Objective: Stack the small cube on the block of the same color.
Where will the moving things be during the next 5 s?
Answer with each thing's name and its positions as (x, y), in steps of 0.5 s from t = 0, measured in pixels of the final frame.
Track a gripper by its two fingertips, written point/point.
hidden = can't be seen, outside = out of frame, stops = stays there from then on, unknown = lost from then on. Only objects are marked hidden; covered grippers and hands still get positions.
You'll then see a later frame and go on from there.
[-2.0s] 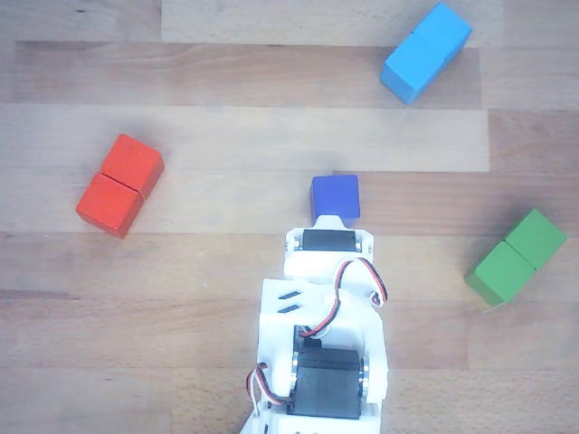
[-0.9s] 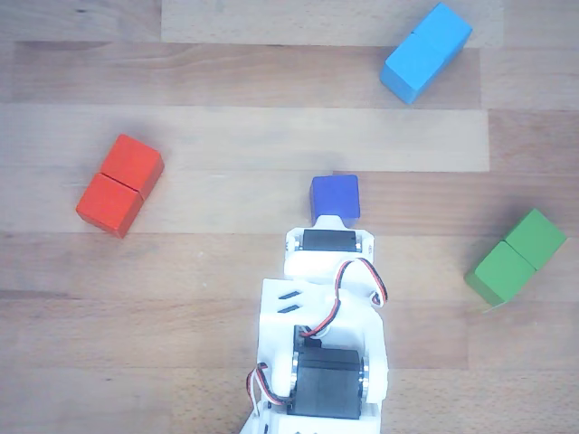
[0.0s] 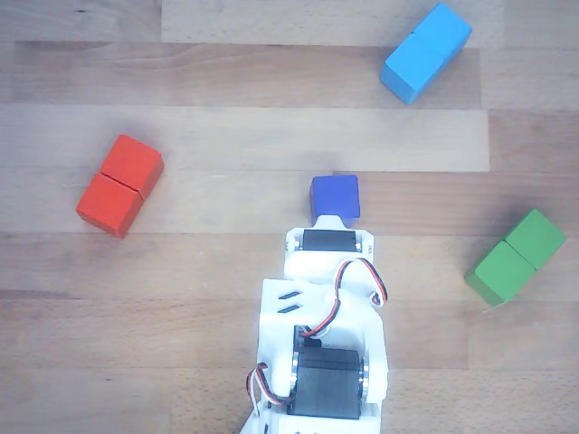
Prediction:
white robot gripper: (327, 230)/(326, 242) (327, 230)/(326, 242) (327, 227)/(327, 240) (339, 164)/(338, 177) (343, 117)/(341, 133) (346, 71)/(344, 88) (372, 63)/(369, 81) (413, 81)/(408, 98) (427, 82)/(421, 98) (433, 79)/(427, 95) (295, 54)/(296, 71)

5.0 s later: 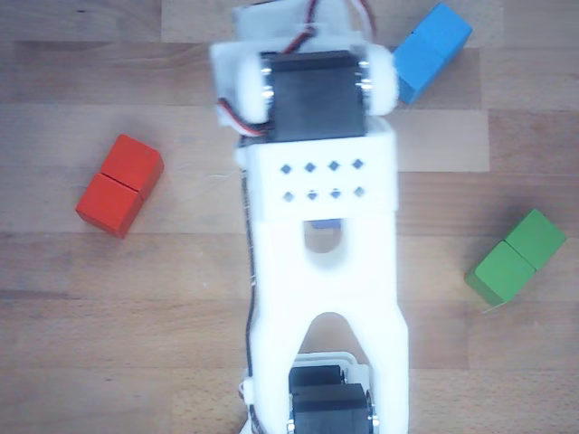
white robot gripper: (295, 54)/(296, 71) (408, 64)/(404, 81) (377, 91)/(374, 107) (345, 118)/(344, 133) (337, 156)/(336, 170) (351, 191)/(349, 204) (338, 211)/(337, 223) (323, 215)/(322, 228) (323, 215)/(322, 228) (324, 221)/(323, 233) (325, 226)/(324, 239)

